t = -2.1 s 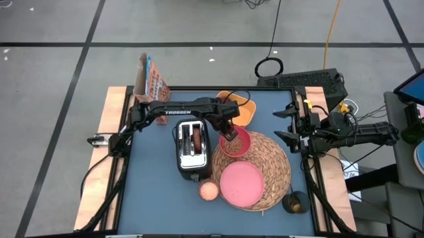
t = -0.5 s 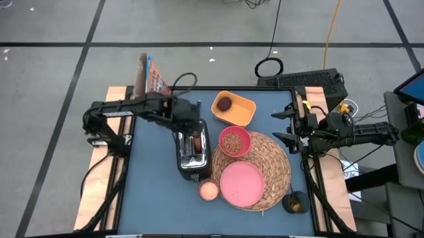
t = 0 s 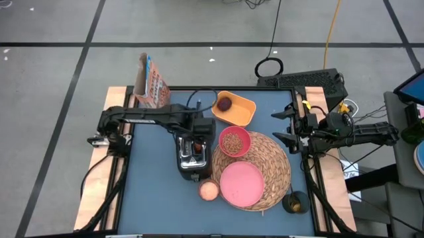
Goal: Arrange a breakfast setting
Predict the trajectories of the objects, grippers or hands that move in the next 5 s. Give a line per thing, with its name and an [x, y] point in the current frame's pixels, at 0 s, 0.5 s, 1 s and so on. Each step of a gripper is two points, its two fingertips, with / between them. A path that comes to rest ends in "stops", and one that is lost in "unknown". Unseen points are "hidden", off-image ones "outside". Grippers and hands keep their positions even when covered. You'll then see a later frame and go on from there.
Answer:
brown donut: [197, 141] [197, 141] [196, 141] [195, 140] [197, 132] [227, 130] [242, 151] [249, 173] [249, 174] [248, 176] [240, 178]
robot's left gripper: [192, 134]/[201, 137] [193, 135]/[200, 138] [195, 136]/[199, 137] [194, 133]/[198, 135] [193, 123]/[197, 124] [219, 125]/[221, 128] [236, 150]/[237, 154] [244, 172]/[243, 177] [244, 176]/[243, 180] [244, 175]/[243, 179] [242, 173]/[240, 181]

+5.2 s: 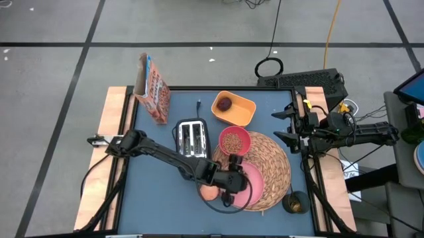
robot's left gripper: [246, 174]/[245, 183] [239, 151]/[239, 162] [228, 107]/[231, 116] [227, 69]/[232, 76] [233, 78]/[238, 83] [235, 87]/[240, 93] [233, 89]/[239, 96] [234, 90]/[241, 100] [223, 92]/[231, 102] [222, 96]/[230, 104] [220, 99]/[227, 108]
robot's right gripper: [274, 132]/[271, 115] [268, 129]/[267, 114] [249, 110]/[255, 95] [247, 101]/[255, 88] [247, 105]/[255, 92] [249, 108]/[256, 95] [254, 106]/[261, 93] stops

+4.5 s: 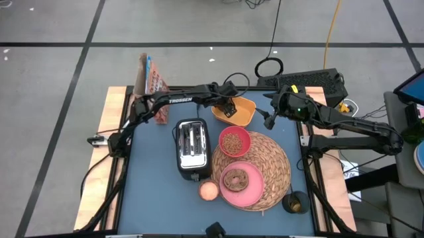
dark red fruit: hidden hidden hidden hidden hidden hidden [234, 96] [240, 102] [238, 119] [239, 137] [242, 142]
robot's left gripper: [222, 96]/[230, 104] [220, 99]/[227, 108] [220, 100]/[226, 109] [221, 101]/[225, 108] [222, 101]/[227, 107] [226, 98]/[231, 104] [230, 92]/[235, 98] [234, 97]/[239, 105] [233, 113]/[236, 122] [237, 133]/[236, 141] [240, 137]/[238, 145]
robot's right gripper: [256, 108]/[263, 95] [256, 108]/[263, 95] [256, 108]/[263, 95] [256, 108]/[263, 95] [256, 108]/[263, 95] [256, 108]/[263, 95] [256, 108]/[263, 95] [256, 108]/[263, 94] [258, 113]/[266, 96] [260, 136]/[258, 117] [258, 149]/[251, 129]

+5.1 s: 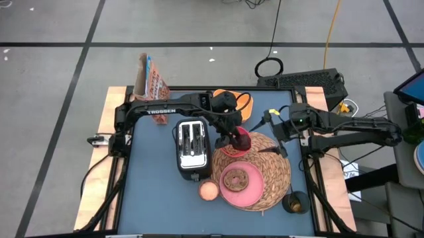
dark red fruit: [243, 142] [243, 144] [244, 144] [245, 144] [245, 144] [245, 144] [254, 144] [263, 143] [266, 145] [260, 149] [262, 150]
robot's left gripper: [240, 137]/[238, 145] [240, 139]/[238, 147] [240, 141]/[238, 148] [242, 140]/[240, 147] [242, 140]/[240, 147] [242, 138]/[241, 147] [232, 129]/[233, 139] [227, 118]/[228, 129] [223, 106]/[225, 119] stops
robot's right gripper: [258, 151]/[250, 132] [252, 157]/[243, 139] [249, 153]/[241, 135] [248, 152]/[241, 137] [247, 150]/[242, 139] [248, 150]/[243, 139] [252, 148]/[248, 137] [265, 148]/[263, 136] [266, 151]/[266, 140] [259, 155]/[258, 145] [260, 155]/[260, 145]

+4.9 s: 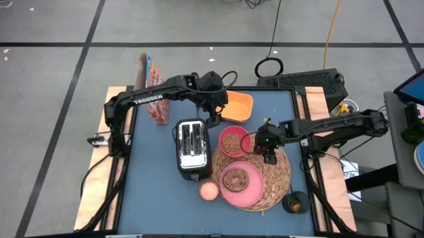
dark red fruit: [261, 149] [264, 156] [267, 161] stops
robot's right gripper: [259, 154]/[259, 144] [263, 161]/[262, 151] [267, 167]/[266, 157] [267, 168]/[266, 157] [267, 170]/[266, 155] [267, 171]/[265, 154] [267, 171]/[265, 154] [270, 169]/[267, 152] [273, 166]/[270, 149] [281, 167]/[276, 151] [302, 176]/[291, 163]

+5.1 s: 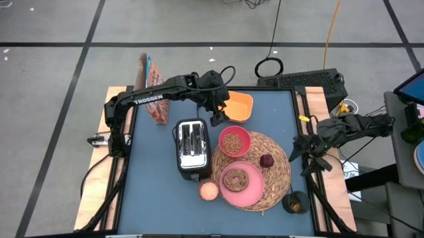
gold spoon: [293, 199] [293, 199] [293, 199] [293, 199] [293, 199] [293, 199] [293, 199] [295, 199] [299, 201] [295, 201] [258, 166]
robot's left gripper: [226, 106]/[229, 118] [225, 106]/[229, 118] [225, 106]/[229, 118] [230, 103]/[233, 115] [230, 103]/[234, 115] [230, 103]/[234, 115] [230, 103]/[234, 115] [230, 103]/[234, 115] [230, 103]/[234, 115] [230, 103]/[234, 115] [234, 100]/[238, 112]
robot's right gripper: [302, 176]/[290, 163] [305, 189]/[289, 183] [299, 191]/[285, 185] [298, 192]/[283, 185] [294, 191]/[280, 182] [291, 189]/[282, 184] [291, 189]/[288, 187] [291, 188]/[290, 188] [292, 188]/[291, 188] [292, 183]/[291, 183] [279, 153]/[278, 152]

